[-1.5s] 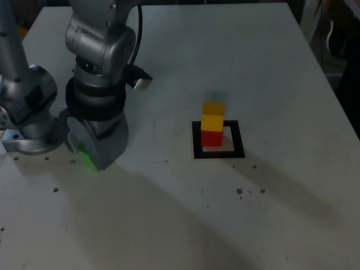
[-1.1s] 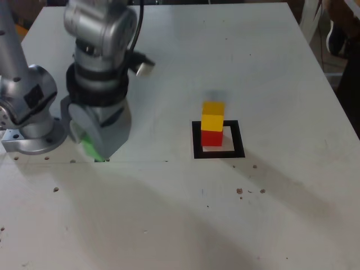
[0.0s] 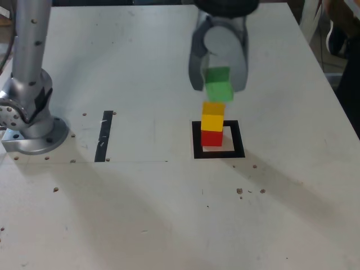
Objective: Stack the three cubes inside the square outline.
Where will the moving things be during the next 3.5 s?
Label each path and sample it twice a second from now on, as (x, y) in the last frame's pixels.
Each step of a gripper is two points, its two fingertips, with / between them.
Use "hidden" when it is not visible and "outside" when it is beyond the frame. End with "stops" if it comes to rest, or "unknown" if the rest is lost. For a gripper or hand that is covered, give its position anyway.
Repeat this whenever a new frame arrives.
green cube: (219, 84) (216, 94) (214, 95) (211, 97) (214, 99) stops
gripper: (220, 89)/(210, 88) (216, 97)/(206, 95) (213, 98)/(203, 96) (226, 104)/(202, 97) (249, 109)/(199, 94) (202, 82)/(151, 67) (173, 88)/(121, 88) (111, 136)/(64, 125)

